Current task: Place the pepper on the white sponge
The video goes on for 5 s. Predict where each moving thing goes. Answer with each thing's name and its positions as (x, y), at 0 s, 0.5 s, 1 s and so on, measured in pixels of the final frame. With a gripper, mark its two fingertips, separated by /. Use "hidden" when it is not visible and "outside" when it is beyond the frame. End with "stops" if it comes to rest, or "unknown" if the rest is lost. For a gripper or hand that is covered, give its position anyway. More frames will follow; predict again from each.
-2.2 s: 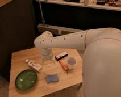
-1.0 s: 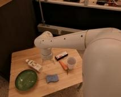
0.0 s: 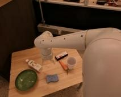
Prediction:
robot's right gripper: (43, 64)/(55, 62) (43, 64)/(55, 62) (48, 59)/(60, 57) (54, 54)/(65, 52) (55, 53)/(65, 49) (56, 53)/(65, 48) (55, 62)/(63, 56) (57, 61)/(64, 56) (59, 63)/(66, 58) (58, 65)/(65, 59) (59, 65)/(66, 60)

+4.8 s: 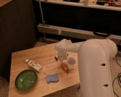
orange pepper: (64, 66) (64, 66) (64, 66) (64, 66) (64, 66) (65, 67) (65, 67) (65, 66) (63, 67) (56, 70) (51, 77)
robot's right gripper: (59, 65)/(65, 59) (59, 65)/(66, 61) (60, 66)/(65, 62) (58, 65)/(63, 62) (58, 65)/(63, 61) (61, 68)/(66, 64) (61, 67)/(66, 63) (62, 66)/(66, 64) (62, 65)/(63, 65) (56, 67)/(56, 66) (49, 76)/(49, 76)

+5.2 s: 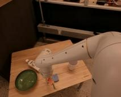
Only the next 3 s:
orange pepper: (50, 81) (53, 79) (54, 79) stops
robot's right gripper: (48, 78)/(48, 78) (50, 77)/(51, 76) (53, 76)/(53, 76) (52, 77)/(53, 76) (51, 78)/(54, 76) (48, 80)/(56, 74) (47, 80)/(57, 72)

